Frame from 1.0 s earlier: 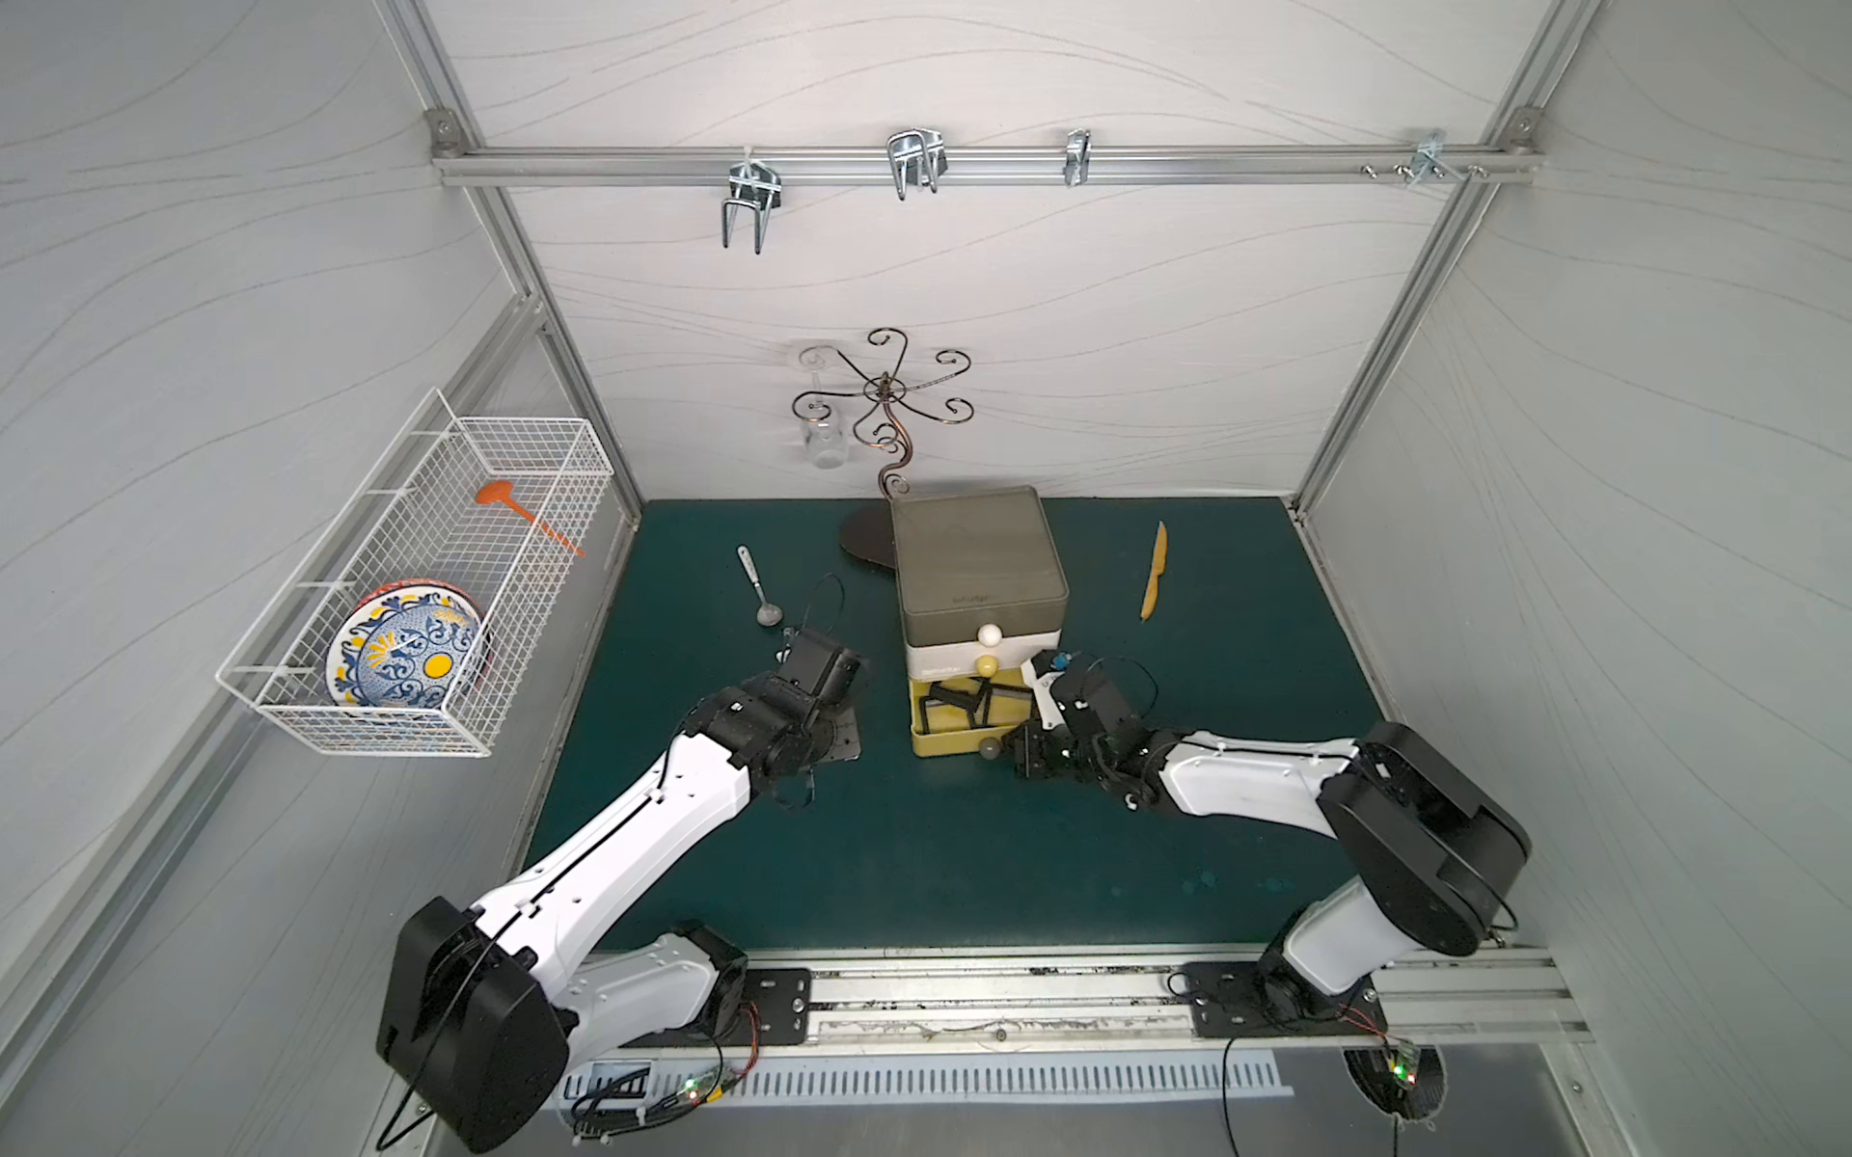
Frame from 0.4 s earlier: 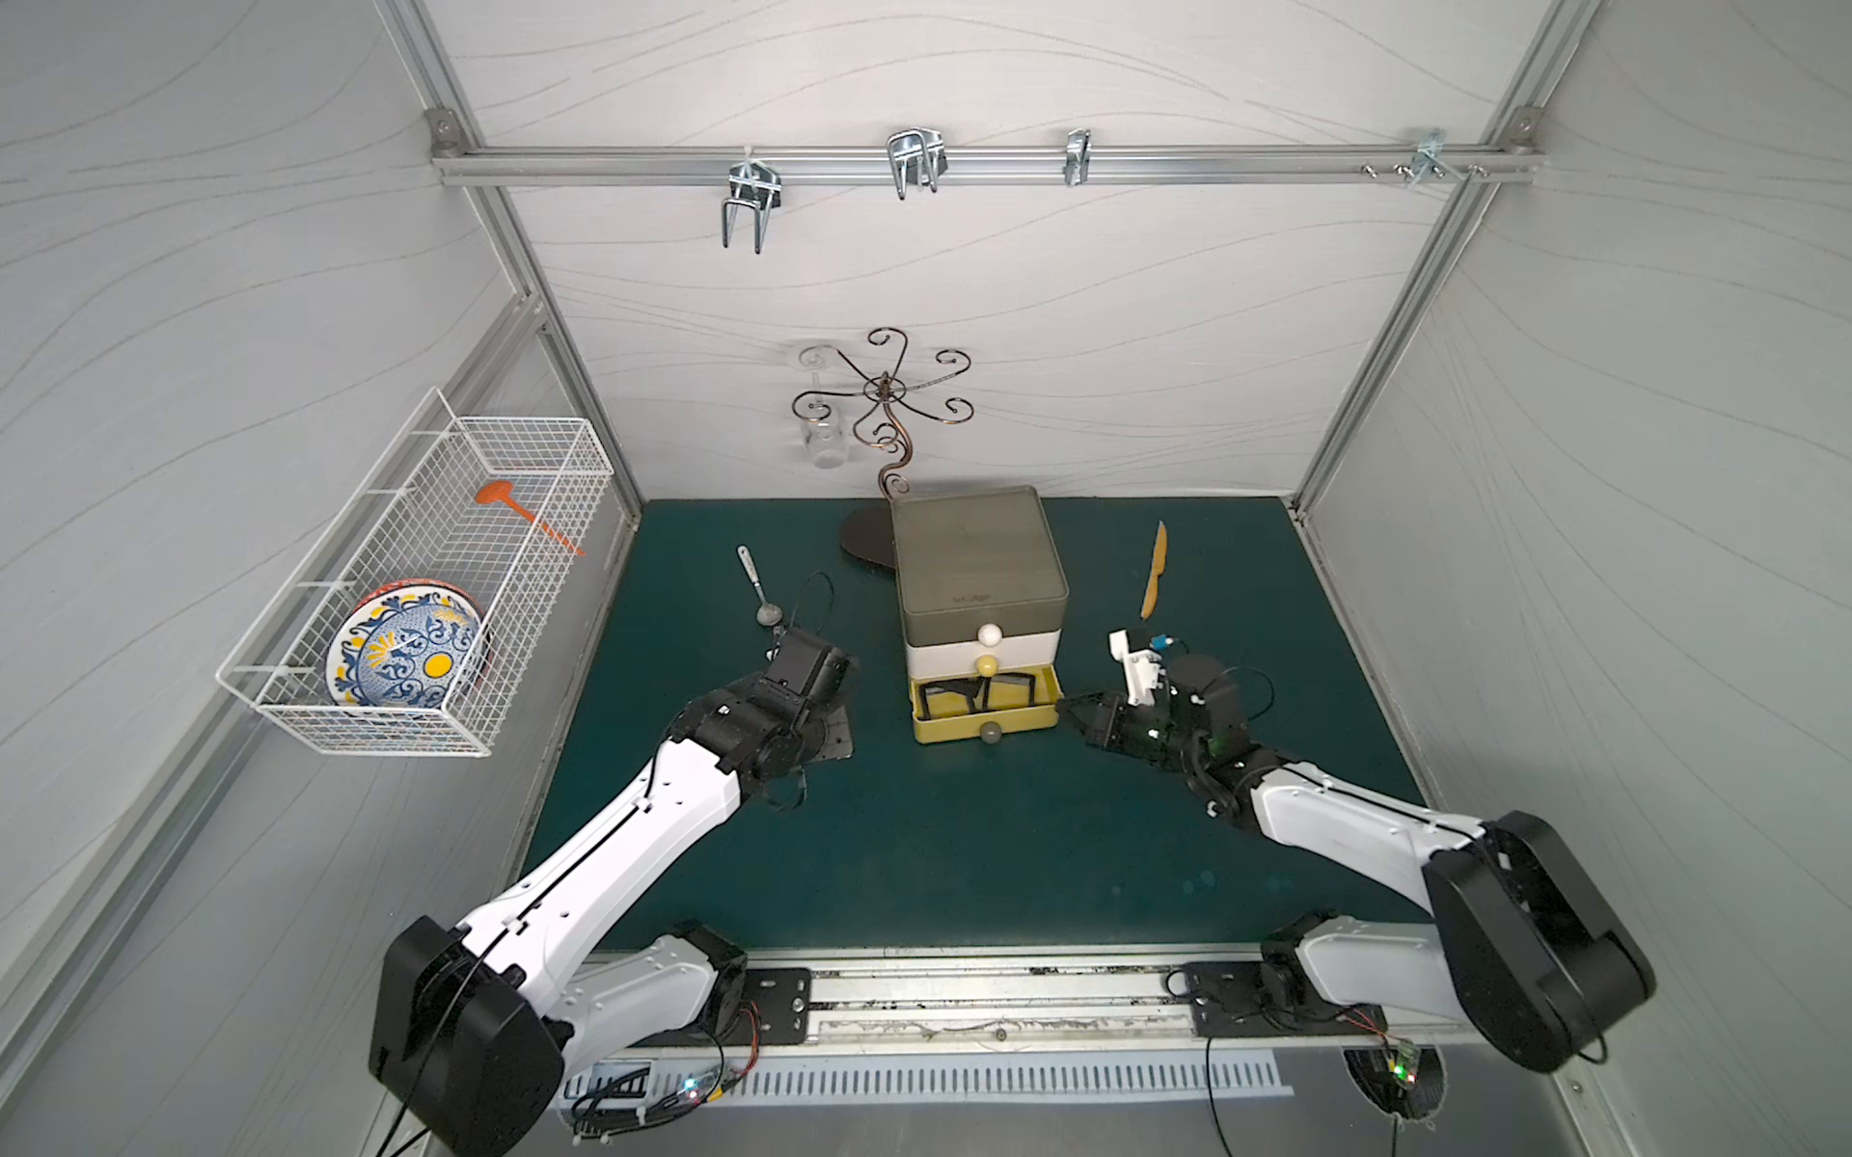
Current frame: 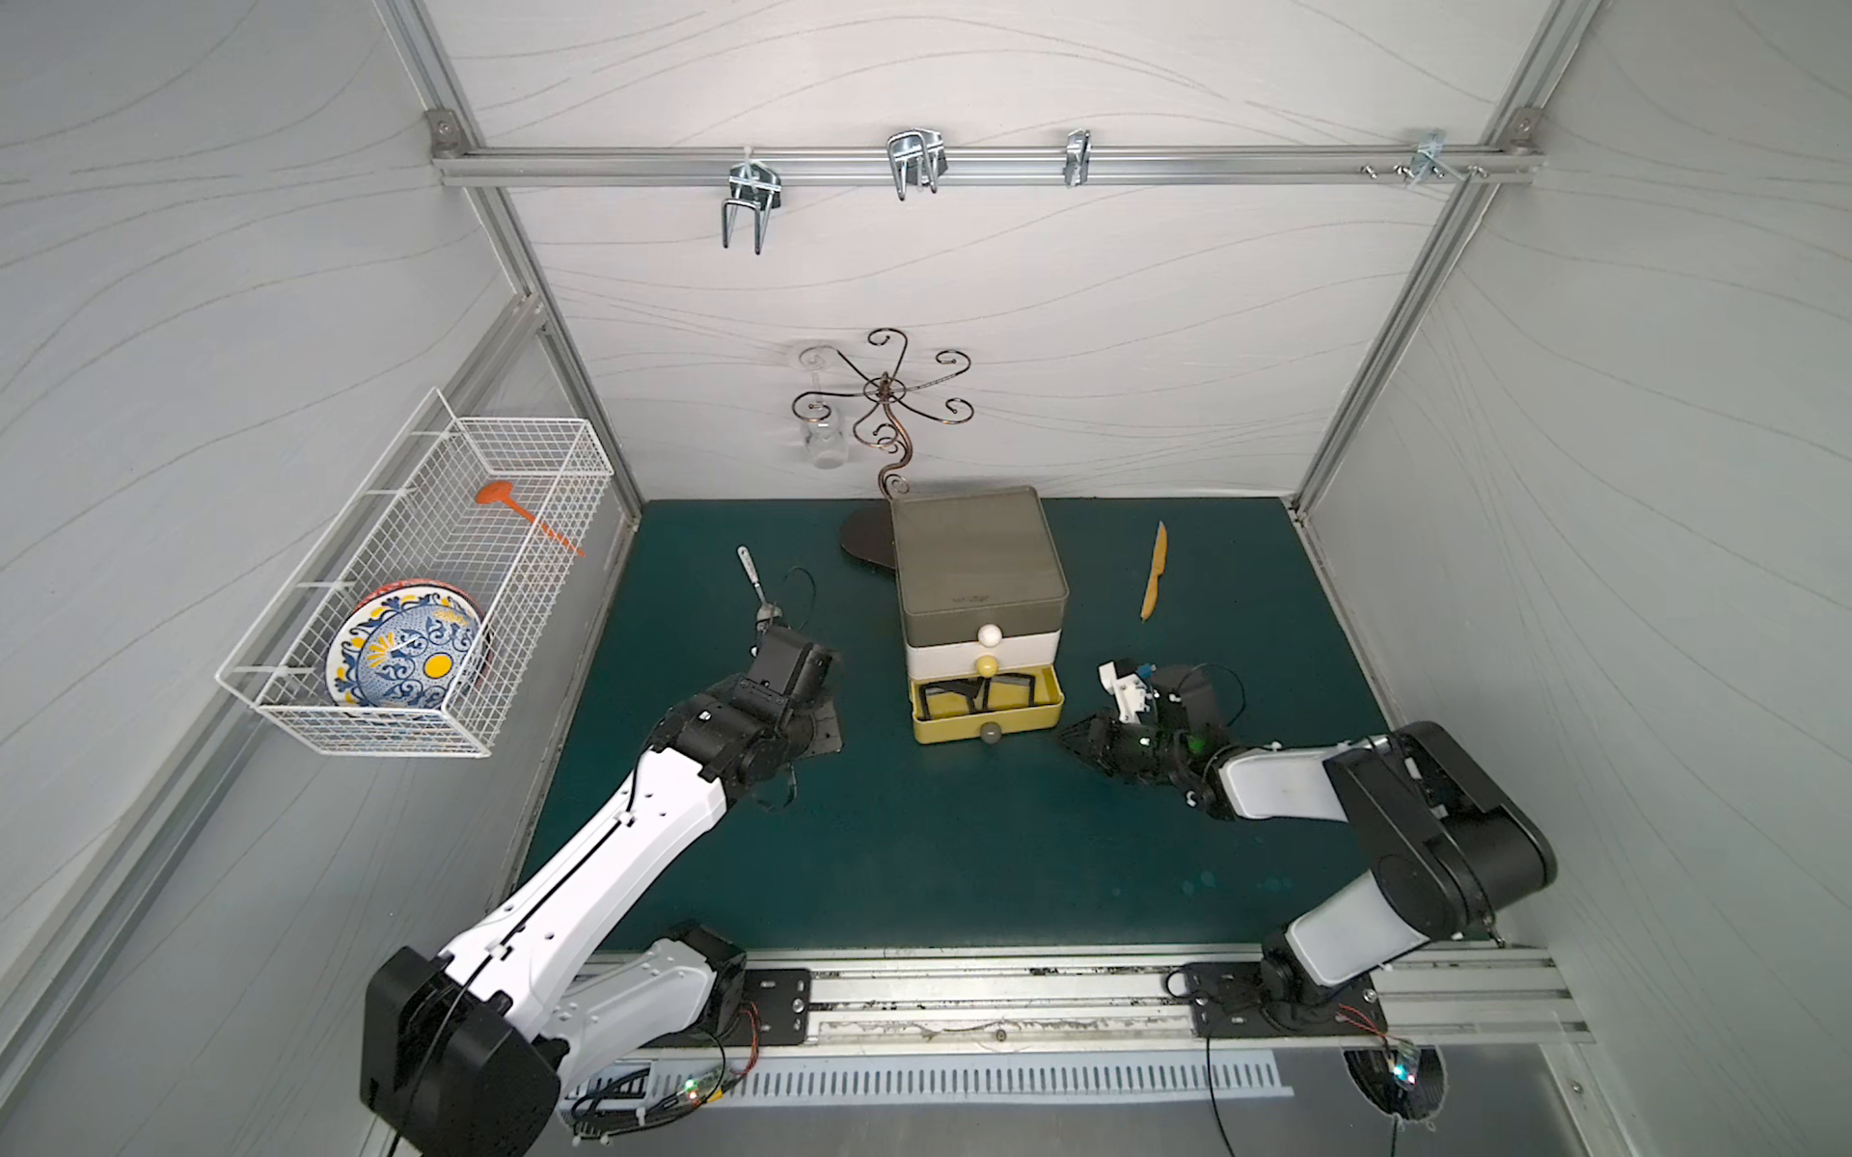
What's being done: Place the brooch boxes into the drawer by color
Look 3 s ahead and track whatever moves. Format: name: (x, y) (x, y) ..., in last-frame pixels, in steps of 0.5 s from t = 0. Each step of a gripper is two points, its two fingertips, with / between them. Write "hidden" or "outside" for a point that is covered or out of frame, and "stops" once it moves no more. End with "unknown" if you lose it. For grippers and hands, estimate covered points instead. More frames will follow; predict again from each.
left gripper: (836, 746)/(833, 709) (825, 752)/(819, 714) (807, 740)/(799, 703) (758, 712)/(712, 703) (781, 686)/(764, 668) stops
right gripper: (1059, 740)/(1065, 726) (1033, 703)/(1042, 691) (1024, 688)/(1036, 677) (1134, 683)/(1137, 654) (1184, 680)/(1189, 651) (1166, 694)/(1169, 665) (1163, 691)/(1166, 659)

